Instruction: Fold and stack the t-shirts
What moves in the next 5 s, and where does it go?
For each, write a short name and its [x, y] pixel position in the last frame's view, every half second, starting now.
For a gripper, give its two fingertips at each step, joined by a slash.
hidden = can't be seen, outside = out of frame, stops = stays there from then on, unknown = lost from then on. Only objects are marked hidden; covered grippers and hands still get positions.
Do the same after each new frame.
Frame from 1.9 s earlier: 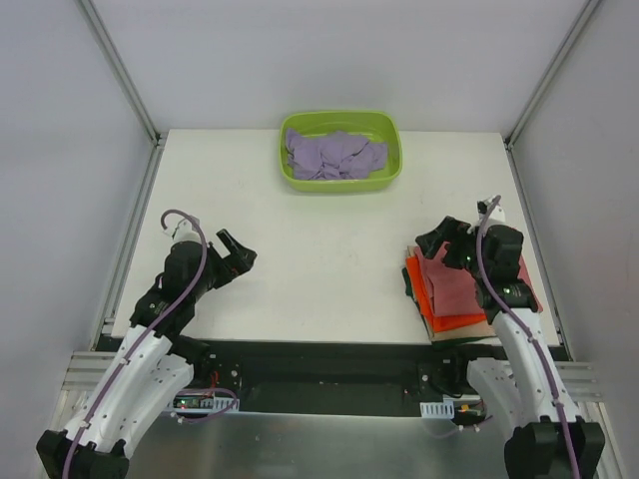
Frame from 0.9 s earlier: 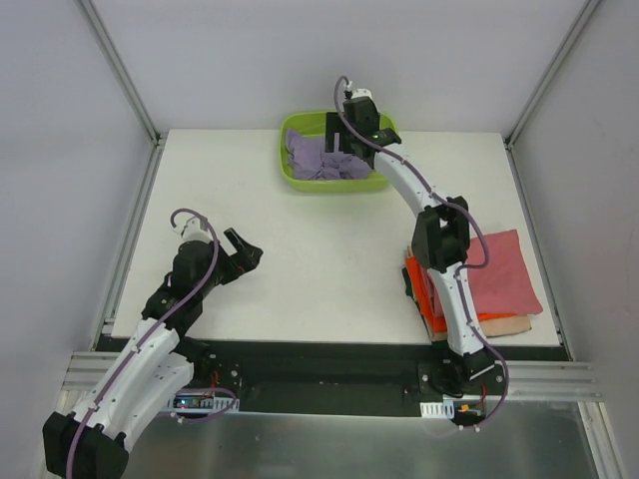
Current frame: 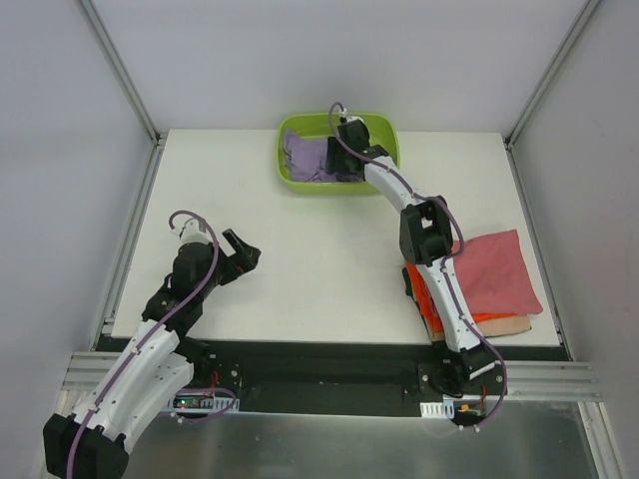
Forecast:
purple t-shirt: [330, 159] [329, 158] [328, 130] [304, 122] [282, 144] [280, 175] [307, 259] [309, 259] [309, 259] [309, 258] [311, 253]
robot's left gripper: [231, 263]/[258, 249] [230, 263]/[257, 250] [229, 260]/[256, 248] [232, 260]/[258, 250] [232, 261]/[259, 250] [232, 261]/[258, 251] [229, 269]/[256, 257] [235, 283]/[260, 269] [260, 284]/[265, 281] [261, 277]/[262, 277] [250, 273]/[250, 273]
robot's right gripper: [330, 169]/[348, 169] [339, 163]/[339, 163] [339, 69]/[339, 69] [296, 45]/[296, 45] [265, 32]/[265, 31] [280, 39]/[280, 38] [353, 251]/[377, 242] [345, 239]/[379, 227] [333, 218]/[364, 212] [320, 224]/[345, 220] [341, 224]/[341, 224]

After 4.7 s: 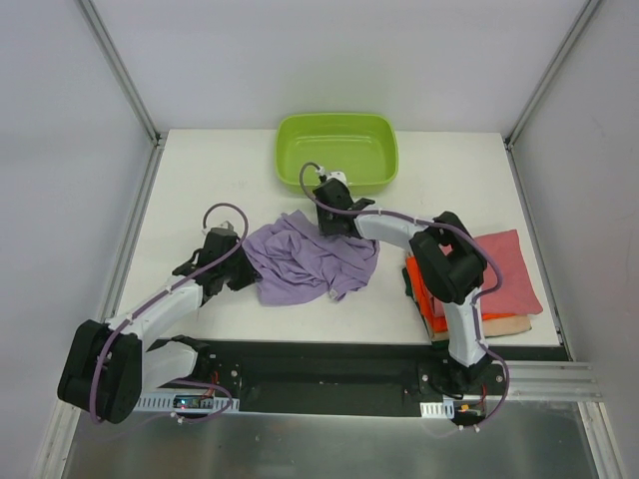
purple t-shirt: [309, 257] [313, 252] [325, 234] [335, 259] [321, 252] [335, 270] [334, 273] [334, 273] [333, 270] [326, 247] [288, 232]
robot's left gripper: [260, 276]/[261, 275] [240, 262]/[241, 262] [197, 235]/[198, 234] [177, 227]/[177, 227] [173, 227]/[173, 227] [224, 260]/[225, 260] [221, 267]/[222, 267] [222, 270]/[222, 270] [220, 270]/[221, 269] [217, 248]/[218, 248] [169, 195]/[170, 195]
robot's right gripper: [326, 227]/[338, 225] [353, 209]/[353, 209] [406, 191]/[406, 191] [407, 208]/[407, 208] [409, 210]/[409, 210] [359, 226]/[372, 222] [305, 237]/[334, 219] [301, 264]/[325, 247] [329, 255]/[329, 255] [367, 202]/[367, 202] [453, 145]/[453, 145]

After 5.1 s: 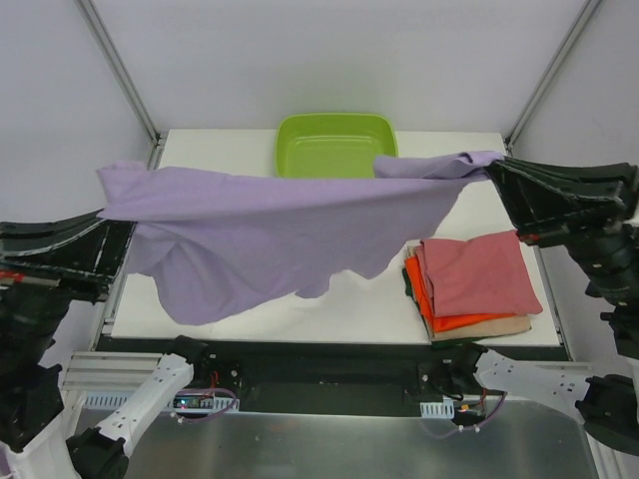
purple t-shirt: [275, 229] [323, 263] [296, 283] [262, 299] [267, 296] [279, 290] [294, 283] [285, 286] [278, 289] stops
robot's left gripper: [136, 196]/[137, 197] [173, 127]/[174, 127] [195, 209]/[230, 199] [207, 253]/[241, 242] [222, 267]/[253, 254] [251, 267]/[280, 254] [270, 260]/[299, 249] [245, 262]/[274, 248] [222, 274]/[249, 254] [221, 255]/[249, 236] [224, 261]/[252, 243]
robot's right gripper: [484, 152]/[484, 152] [458, 85]/[458, 85] [355, 204]/[388, 195] [323, 258]/[352, 246] [318, 281]/[346, 270] [351, 255]/[381, 253] [373, 240]/[403, 243] [357, 244]/[385, 239] [343, 249]/[371, 242] [352, 218]/[382, 215] [357, 231]/[387, 229]

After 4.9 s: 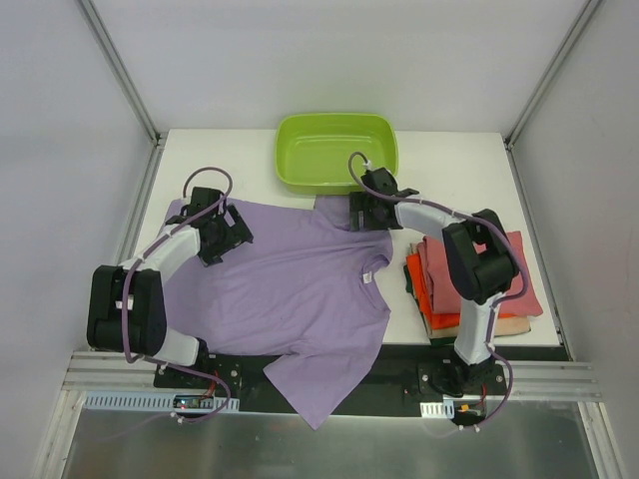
purple t-shirt: [278, 289] [278, 289] [284, 281] [294, 268] [292, 264] [290, 262] [293, 251] stops
robot's left gripper: [223, 258]/[251, 240] [226, 267]/[253, 249] [228, 262]/[255, 244] [246, 234]/[271, 216] [231, 248]/[257, 229] [221, 275]/[248, 255] [220, 252]/[248, 234] [196, 309]/[215, 281] [195, 322]/[203, 301] [194, 315]/[200, 300] [195, 298]/[196, 297]
robot's right gripper: [356, 227]/[385, 226] [345, 246]/[376, 236] [330, 279]/[358, 272] [355, 239]/[384, 239] [349, 252]/[378, 244] [350, 278]/[378, 271] [362, 254]/[390, 249] [365, 271]/[393, 263] [368, 271]/[397, 262] stops

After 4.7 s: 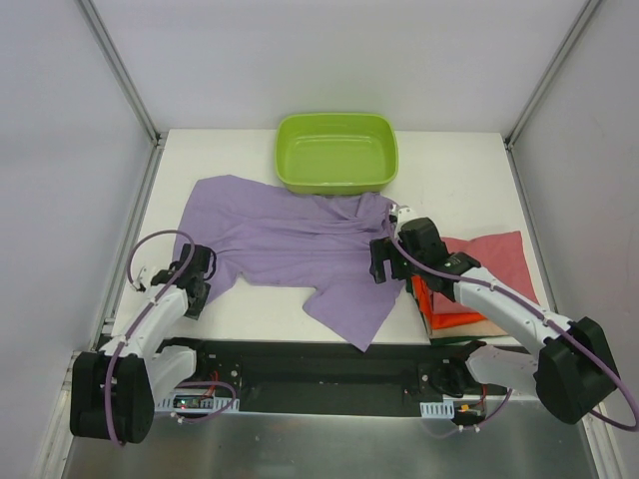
purple t-shirt: [293, 251] [293, 251] [293, 251] [293, 251] [292, 255] [291, 264] [291, 269] [294, 267] [295, 257] [292, 248] [291, 246]
robot's left gripper: [194, 310]/[199, 298] [196, 296]/[196, 295] [198, 293]/[198, 292] [199, 293]/[199, 292] [198, 294]/[199, 293] [171, 306]/[171, 306] [161, 316]/[161, 315] [164, 294]/[164, 293] [168, 268]/[168, 267] [172, 249]/[172, 249] [167, 253]/[179, 225]
robot's right gripper: [371, 270]/[401, 261] [373, 275]/[402, 265] [337, 337]/[356, 312] [351, 346]/[360, 335] [360, 336]/[360, 336] [368, 358]/[368, 358] [376, 378]/[376, 378] [381, 324]/[381, 324] [382, 269]/[382, 269] [377, 236]/[377, 236] [371, 215]/[378, 212]

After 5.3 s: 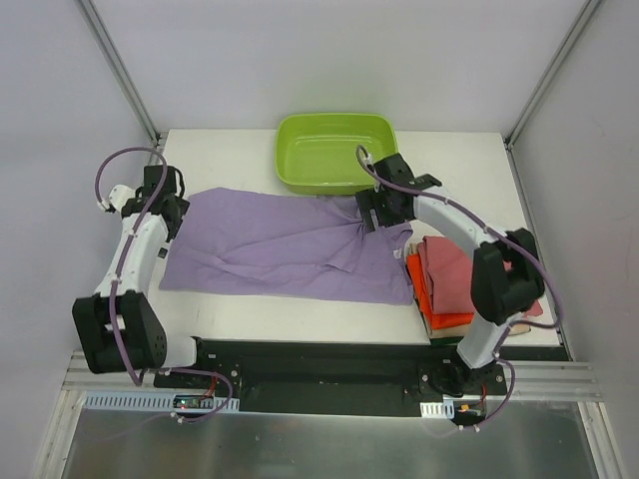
robot's left gripper: [160, 247]/[176, 215] [200, 269]/[222, 243] [194, 274]/[217, 248] [193, 276]/[216, 250] [191, 278]/[214, 252] [184, 286]/[206, 259] [173, 306]/[191, 275] [179, 293]/[196, 261] [191, 285]/[202, 266] [195, 267]/[196, 266] [193, 253]/[193, 252]
robot's right gripper: [368, 229]/[398, 221] [327, 268]/[352, 265] [324, 264]/[350, 262] [312, 253]/[337, 252] [305, 224]/[332, 218] [351, 294]/[379, 288] [351, 316]/[378, 309] [354, 310]/[380, 298] [351, 307]/[375, 295] [349, 304]/[373, 293] [347, 300]/[371, 290]

